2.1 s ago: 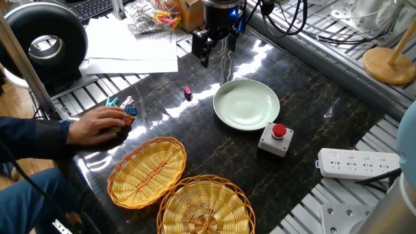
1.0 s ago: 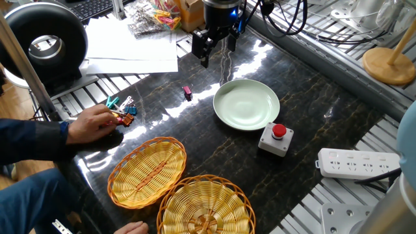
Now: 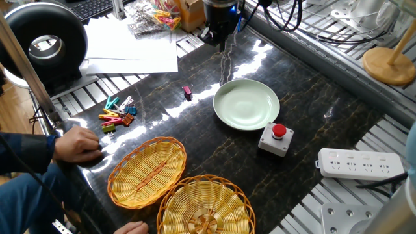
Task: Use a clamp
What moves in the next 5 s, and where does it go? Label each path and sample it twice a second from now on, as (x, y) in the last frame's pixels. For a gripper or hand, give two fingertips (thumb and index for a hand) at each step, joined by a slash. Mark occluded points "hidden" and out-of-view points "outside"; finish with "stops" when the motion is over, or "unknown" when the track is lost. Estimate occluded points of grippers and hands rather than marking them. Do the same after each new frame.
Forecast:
gripper: (220, 50)/(220, 50) (203, 52)/(203, 52) (192, 51)/(192, 51) (186, 48)/(186, 48) (179, 48)/(180, 48) (181, 46)/(181, 46) (170, 52)/(187, 46) (170, 67)/(188, 61) (176, 76)/(193, 71) (182, 79)/(197, 74) (179, 77)/(196, 73)

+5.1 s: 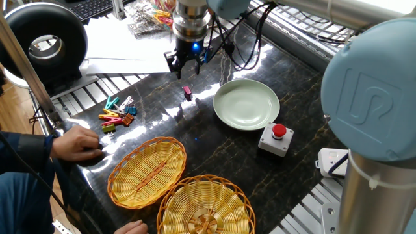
pink binder clip: (188, 92) (188, 92) (188, 92) (188, 92) (188, 92) (188, 92) (194, 89) (199, 86) (206, 88) (212, 90) (214, 90)
pale green plate: (246, 105) (246, 105) (246, 105) (246, 105) (246, 105) (246, 105) (246, 105) (246, 105) (228, 113) (208, 122) (202, 122)
oval wicker basket: (147, 173) (147, 173) (147, 173) (147, 173) (147, 173) (147, 173) (148, 173) (149, 173) (148, 176) (139, 178) (120, 176)
hand on the left: (101, 151)/(99, 144) (101, 151)/(99, 144) (101, 151)/(99, 144) (101, 151)/(99, 144) (101, 151)/(99, 144) (101, 151)/(99, 144) (127, 146)/(126, 138) (153, 141)/(154, 132) (155, 144)/(159, 133) (148, 149)/(155, 138) (150, 150)/(160, 141)
hand on the right: (142, 221)/(147, 226) (142, 221)/(147, 226) (142, 221)/(147, 226) (142, 221)/(147, 226) (142, 221)/(147, 226) (142, 221)/(147, 226) (170, 180)/(179, 182) (198, 140)/(210, 138) (190, 120)/(202, 118) (169, 125)/(180, 124) (161, 144)/(177, 148)
gripper: (178, 77)/(196, 74) (177, 84)/(195, 80) (179, 88)/(196, 85) (181, 90)/(197, 86) (180, 90)/(196, 87) (185, 90)/(190, 89) (189, 88)/(190, 88) (196, 84)/(197, 84) (209, 86)/(209, 86) (211, 89)/(211, 89) (213, 88)/(214, 88)

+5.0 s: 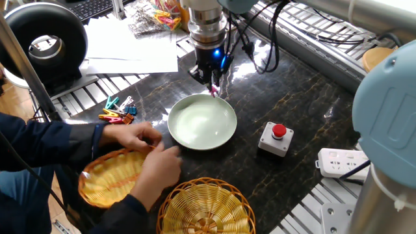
pink binder clip: (214, 90) (211, 93) (217, 88) (223, 82) (225, 78) (214, 84) (205, 89) (211, 81) (217, 78) (221, 82) (222, 83)
pale green plate: (202, 122) (205, 114) (213, 109) (227, 103) (236, 99) (236, 99) (234, 100) (231, 103) (228, 106) stops
oval wicker basket: (120, 176) (116, 171) (119, 167) (119, 165) stops
hand on the left: (150, 150)/(160, 141) (146, 144)/(155, 140) (149, 142)/(157, 136) (150, 141)/(158, 135) stops
hand on the right: (161, 144)/(177, 148) (180, 133)/(192, 133) (195, 129)/(220, 131) (195, 126)/(211, 127) (190, 124)/(197, 123) (194, 124)/(204, 121) (203, 125)/(216, 118) (206, 125)/(217, 120) (204, 126)/(214, 121) (198, 125)/(208, 120) (198, 124)/(209, 121)
gripper: (213, 88)/(214, 88) (211, 90)/(211, 90) (218, 85)/(218, 85) (224, 79)/(224, 78) (228, 74)/(228, 74) (214, 81)/(214, 81) (201, 90)/(201, 90) (214, 74)/(214, 74) (217, 77)/(217, 76) (222, 81)/(222, 81) (224, 81)/(223, 81)

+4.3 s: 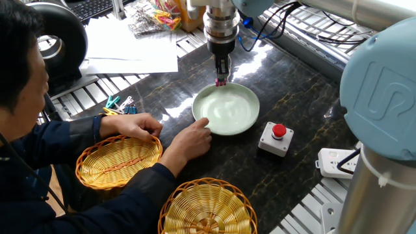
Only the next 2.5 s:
gripper: (220, 79)/(220, 79) (224, 81)/(224, 81) (222, 81)/(222, 81) (220, 88)/(218, 76) (218, 90)/(215, 75) (214, 80)/(214, 80)

